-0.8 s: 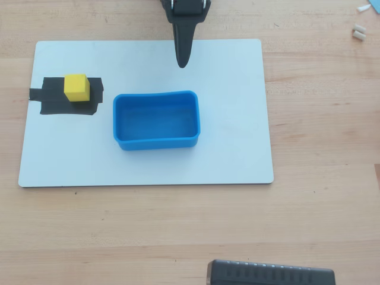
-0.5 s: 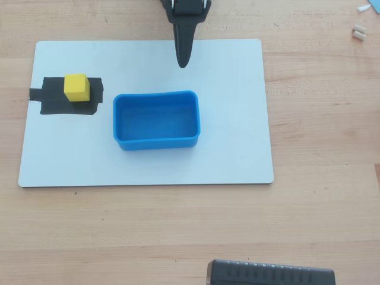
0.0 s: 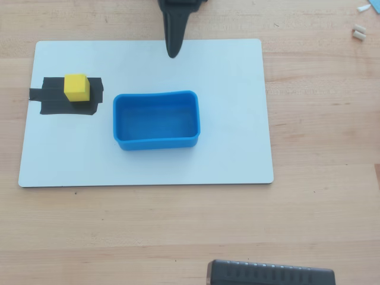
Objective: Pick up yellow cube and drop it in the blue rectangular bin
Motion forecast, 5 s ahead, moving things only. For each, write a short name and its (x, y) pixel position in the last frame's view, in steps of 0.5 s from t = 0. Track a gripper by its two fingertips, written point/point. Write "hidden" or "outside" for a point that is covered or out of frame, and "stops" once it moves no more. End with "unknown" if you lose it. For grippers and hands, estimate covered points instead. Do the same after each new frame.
yellow cube: (77, 87) (77, 87) (77, 87) (77, 87) (77, 87) (78, 83) (94, 65) (142, 67) (159, 102) (173, 129) (173, 129)
gripper: (172, 57)/(172, 57) (113, 49)/(113, 49) (77, 62)/(77, 62) (68, 64)/(68, 77) (72, 71)/(71, 96) (77, 76)/(76, 97) (98, 55)/(95, 72) (149, 62)/(148, 78) (161, 98)/(161, 114) (172, 87)/(173, 107) (180, 55)/(180, 55)

